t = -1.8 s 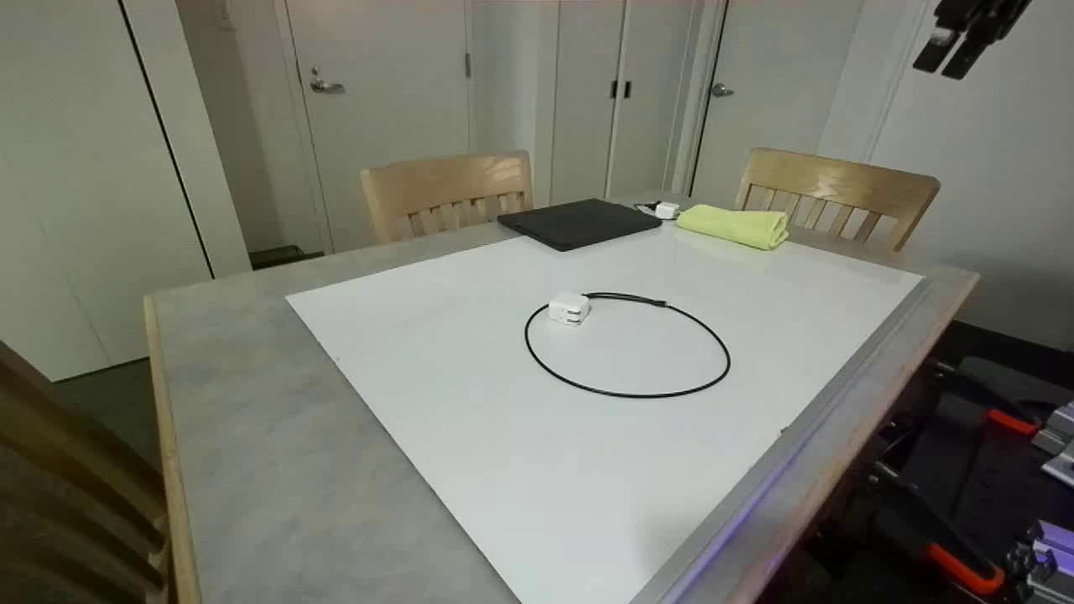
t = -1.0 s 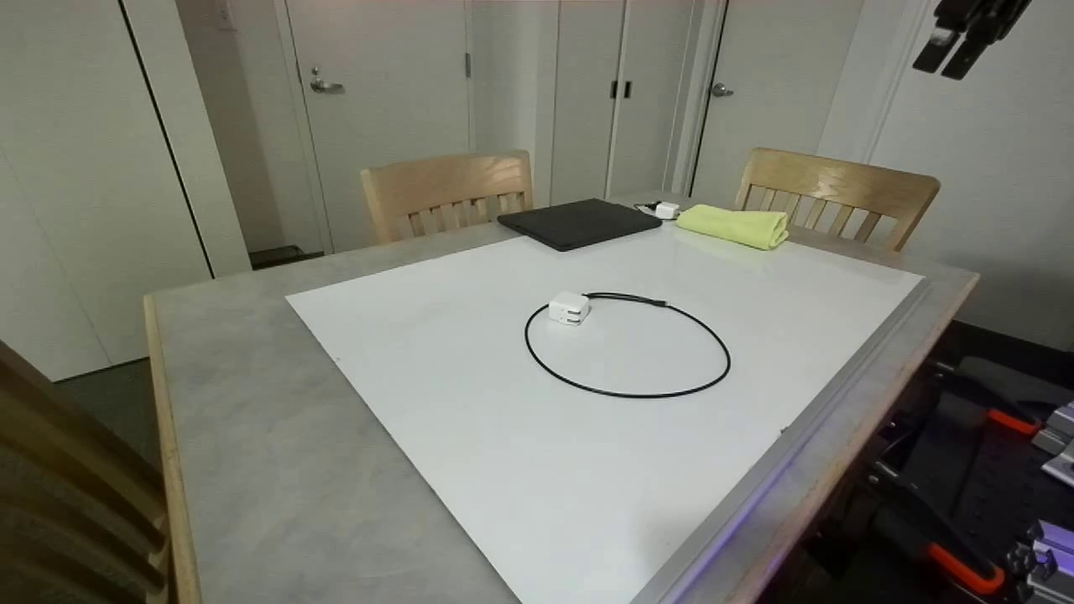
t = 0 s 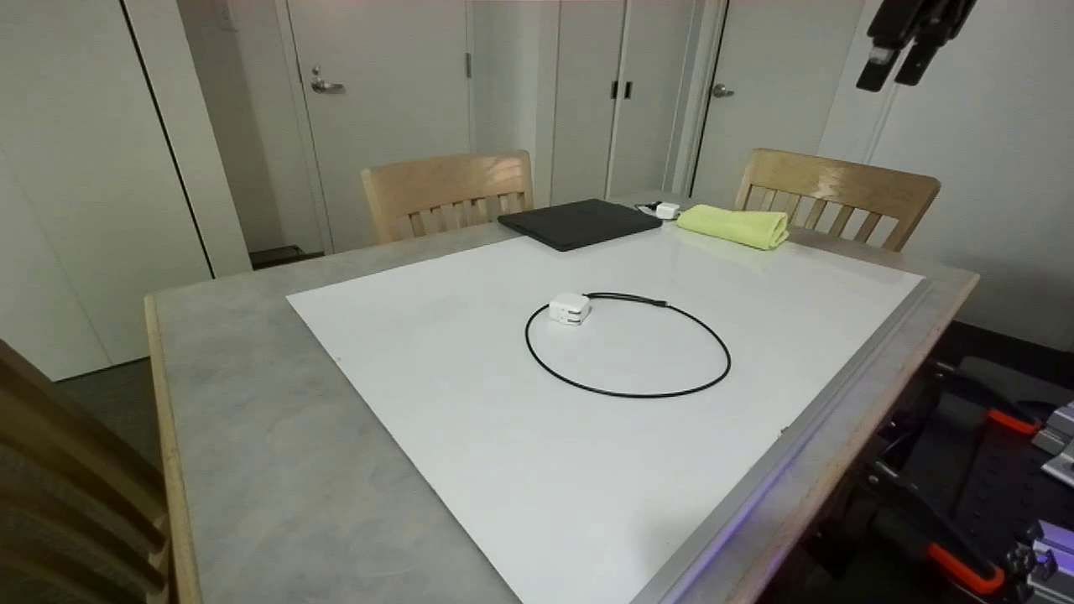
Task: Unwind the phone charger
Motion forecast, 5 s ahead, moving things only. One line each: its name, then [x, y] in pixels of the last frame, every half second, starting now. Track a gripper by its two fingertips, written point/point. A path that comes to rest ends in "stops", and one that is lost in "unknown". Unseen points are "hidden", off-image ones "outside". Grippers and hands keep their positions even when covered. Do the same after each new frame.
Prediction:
gripper: [902, 78]/[870, 84] [895, 82]/[863, 90] [903, 67]/[871, 73] [865, 99]/[834, 108] [764, 152]/[719, 165] [731, 173]/[680, 183] [719, 194]/[662, 201] [661, 236]/[597, 232] [643, 253]/[576, 247] [636, 276]/[568, 267] [634, 277]/[566, 269]

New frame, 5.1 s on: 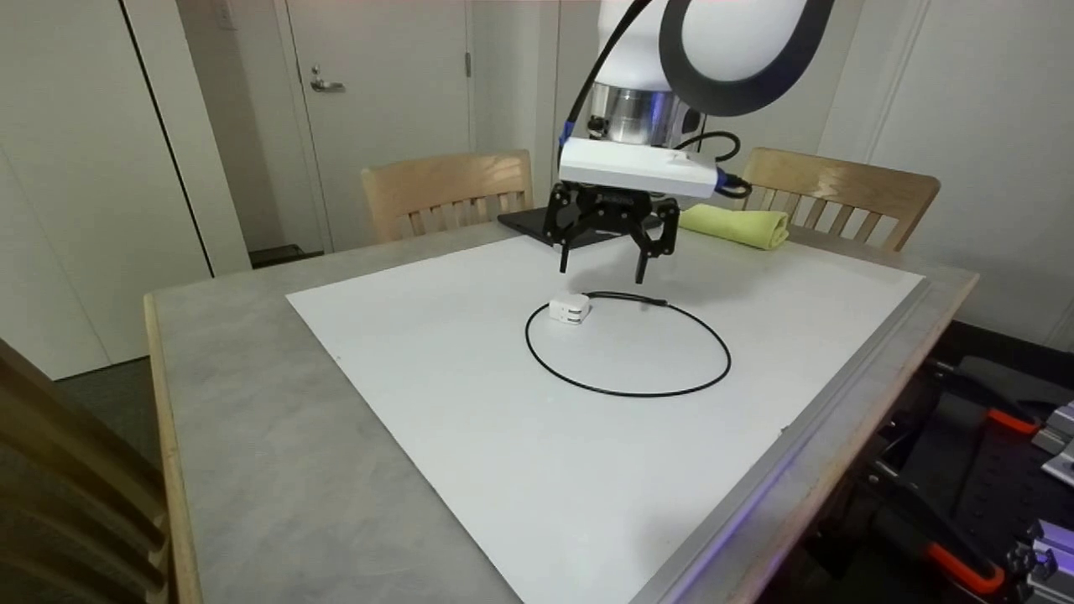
white charger adapter: [569, 309] [569, 309] [569, 309] [569, 309] [569, 309] [568, 308] [565, 306] [562, 306] [566, 300] [577, 287] [588, 274]
gripper: [633, 278]/[565, 269] [629, 287]/[560, 274] [630, 304]/[562, 289] [617, 311]/[553, 290] [609, 314]/[548, 293] [597, 319]/[539, 298] [583, 319]/[543, 305] [575, 319]/[543, 307] [572, 318]/[539, 306] [592, 291]/[561, 281] [601, 282]/[572, 271]

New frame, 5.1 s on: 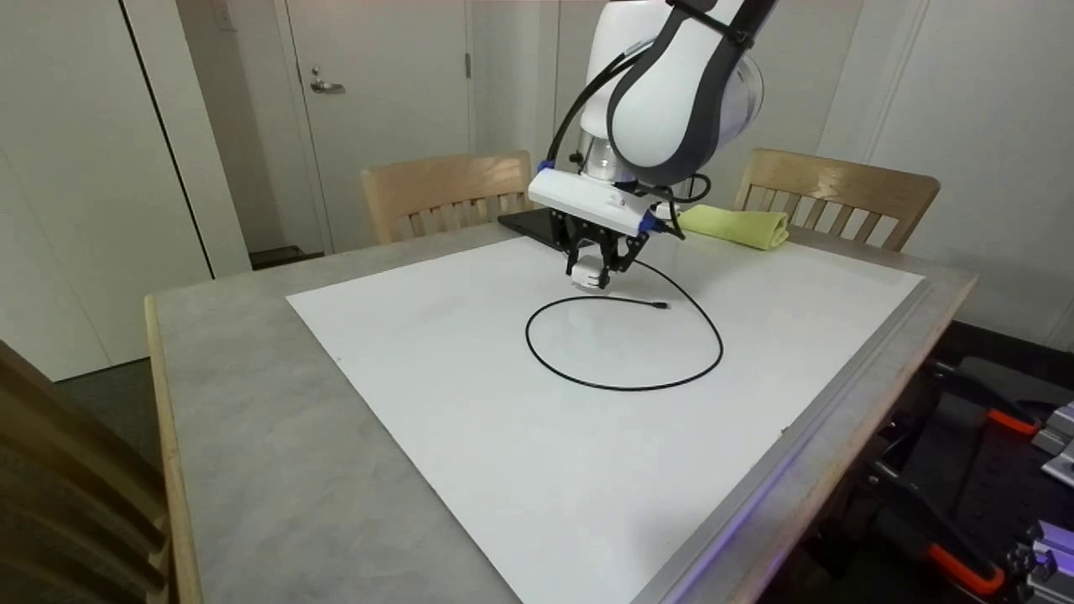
white charger adapter: [589, 272] [615, 268] [647, 269] [651, 271] [656, 272] [660, 274] [669, 274] [683, 273] [697, 271] [713, 269] [730, 267]
black charger cable: [626, 327] [633, 325] [643, 326] [645, 328] [647, 330] [650, 333] [652, 334] stops
gripper: [601, 283]/[572, 271] [620, 275]/[593, 263] [657, 282]/[633, 267] [656, 280]/[635, 265] [665, 283]/[652, 268] [663, 285]/[650, 270] [667, 286]/[656, 269] [678, 282]/[672, 265] [689, 280]/[687, 264] [710, 280]/[712, 265] [720, 274]/[727, 261]

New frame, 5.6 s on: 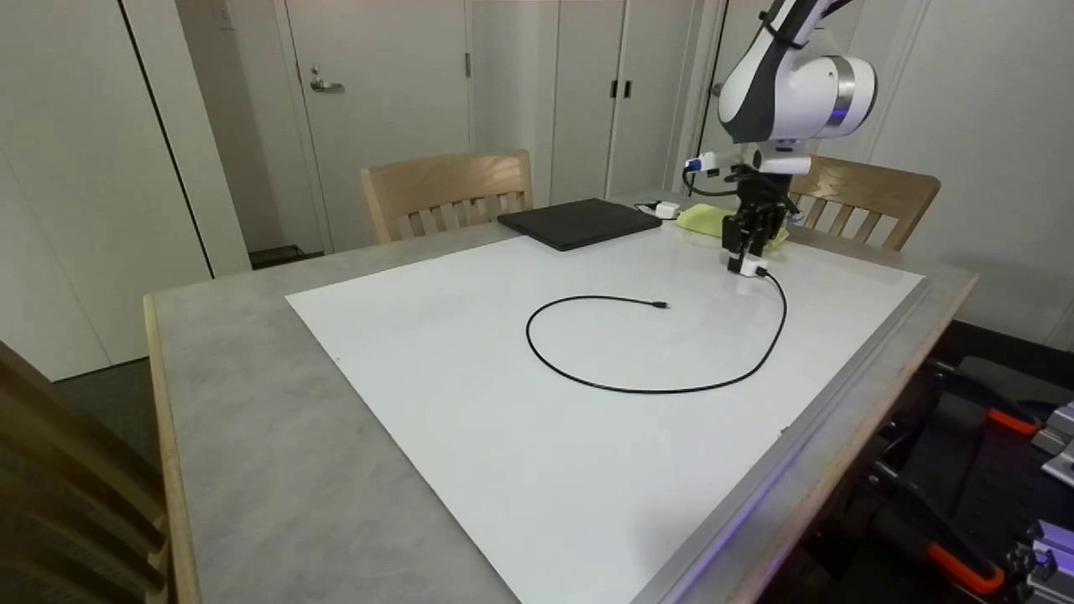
white charger adapter: [750, 265] [770, 255] stops
gripper: [736, 270]/[752, 263] [756, 258]/[779, 253] [757, 262]/[780, 256] [757, 264]/[782, 259] [745, 254]/[782, 238] [728, 238]/[746, 212] [728, 247]/[732, 223] [733, 265]/[737, 243] [701, 288]/[707, 265] [672, 297]/[674, 271] [643, 310]/[644, 283]

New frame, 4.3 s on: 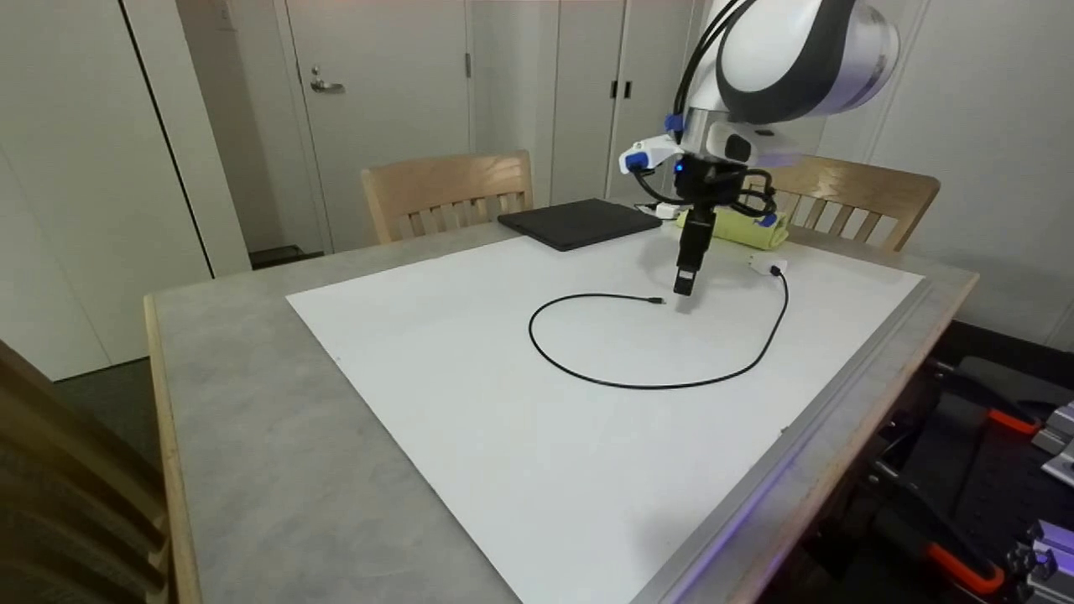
black charger cable: [661, 332] [661, 332] [661, 332] [660, 332] [660, 332] [658, 331] [654, 335] [649, 339] [640, 350] [634, 359] [632, 366]
gripper: [683, 291]/[687, 266] [655, 305]/[657, 279] [637, 306]/[637, 280] [639, 302]/[640, 283] [638, 296]/[638, 290] [638, 293]/[638, 292] [626, 299]/[626, 298] [627, 300]/[626, 299] [593, 303]/[591, 302] [568, 299]/[566, 298] [553, 300]/[551, 299]

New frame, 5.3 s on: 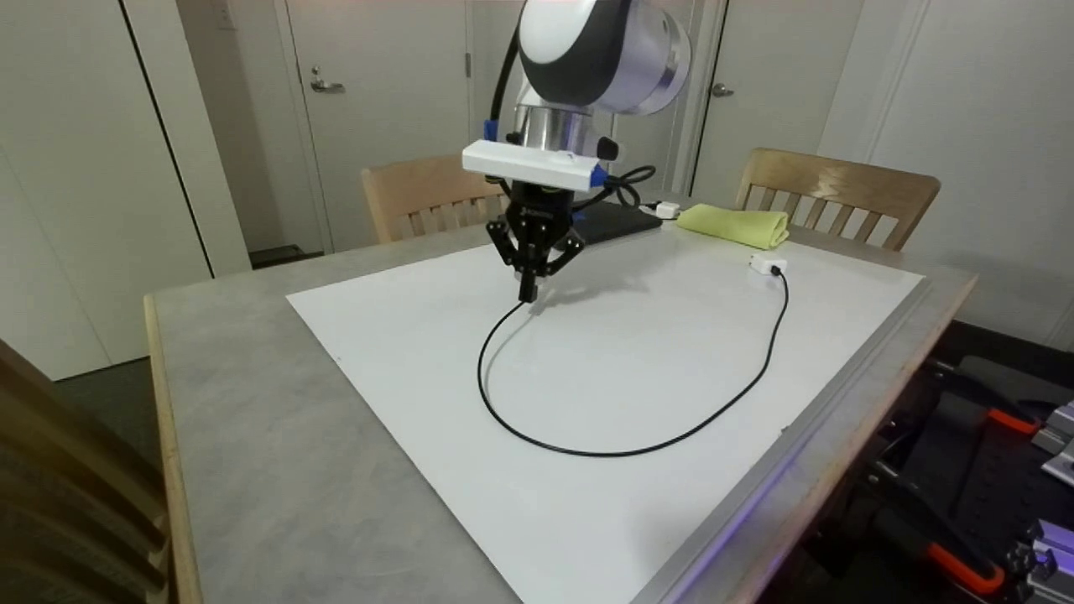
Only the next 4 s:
black charger cable: [628, 372] [626, 381] [628, 389] [633, 408] [633, 408] [617, 415] [601, 422] [591, 425] [592, 423]
gripper: [530, 300]/[527, 299] [512, 302]/[508, 302] [499, 309]/[495, 309] [480, 332]/[476, 333] [481, 333]/[477, 333] [431, 347]/[427, 347] [373, 397]/[369, 399] [350, 415]/[344, 418] [359, 386]/[311, 402]

